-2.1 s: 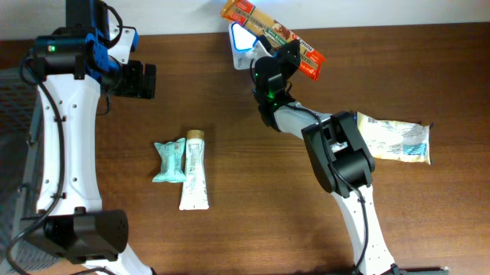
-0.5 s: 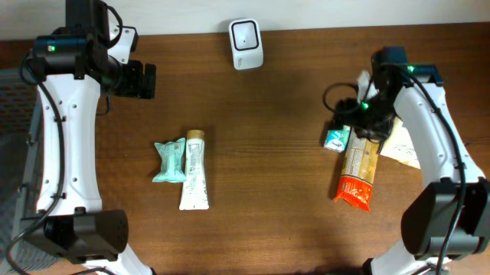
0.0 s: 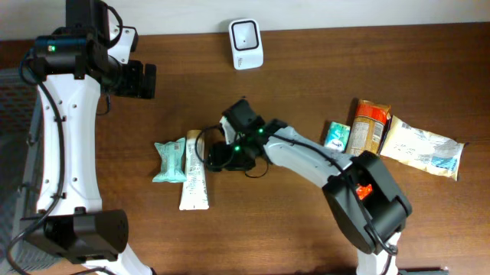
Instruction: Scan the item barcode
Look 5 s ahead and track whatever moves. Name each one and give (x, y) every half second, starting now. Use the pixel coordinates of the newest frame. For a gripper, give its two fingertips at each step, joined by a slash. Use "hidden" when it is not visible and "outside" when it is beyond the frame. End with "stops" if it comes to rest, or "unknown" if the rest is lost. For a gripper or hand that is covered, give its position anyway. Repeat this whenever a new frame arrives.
white tube with gold cap: (194, 170) (208, 168) (234, 95) (260, 22) (267, 35) (292, 117) (323, 163) stops
teal wipes pouch: (170, 160) (170, 160) (170, 160) (170, 160) (170, 160) (170, 160) (170, 160) (170, 160) (192, 170) (214, 179) (211, 175)
robot's right gripper: (205, 167)/(222, 166) (208, 176)/(208, 176) (264, 120)/(264, 120) (265, 27)/(266, 27) (268, 45)/(268, 45) (292, 121)/(292, 121) (292, 140)/(309, 141) (162, 164)/(182, 165) (224, 174)/(229, 172) (195, 195)/(199, 193) (231, 161)/(239, 158)

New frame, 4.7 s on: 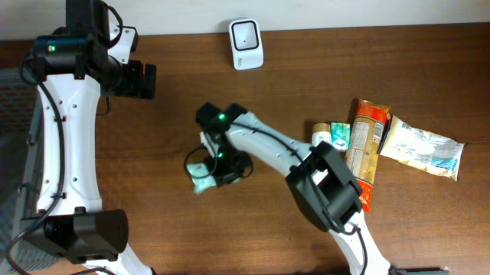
teal wipes pouch: (210, 176) (211, 175) (213, 174) (214, 173) (214, 172) (218, 146) (244, 58) (253, 13) (272, 50) (345, 144) (345, 151)
robot's right gripper: (218, 184)/(225, 181) (233, 173)/(242, 169) (219, 188)/(228, 183) (227, 146)/(242, 135) (211, 165)/(224, 159) (237, 114)/(237, 114) (255, 24)/(256, 24) (250, 4)/(250, 4) (270, 9)/(270, 9) (348, 137)/(366, 141) (307, 123)/(352, 108)

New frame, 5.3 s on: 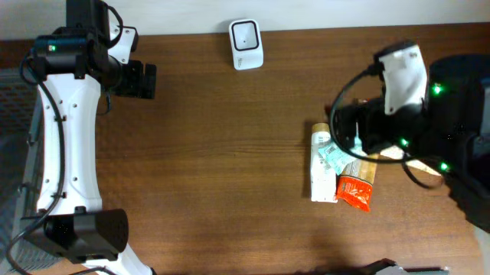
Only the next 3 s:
robot's left gripper: (111, 82)/(154, 85) (111, 82)/(154, 85) (111, 82)/(154, 85) (101, 89)/(149, 93) (127, 162)/(171, 167) (127, 172)/(170, 176) (126, 173)/(169, 176)
robot's right gripper: (327, 109)/(379, 89) (326, 167)/(368, 150) (320, 176)/(359, 161) stops

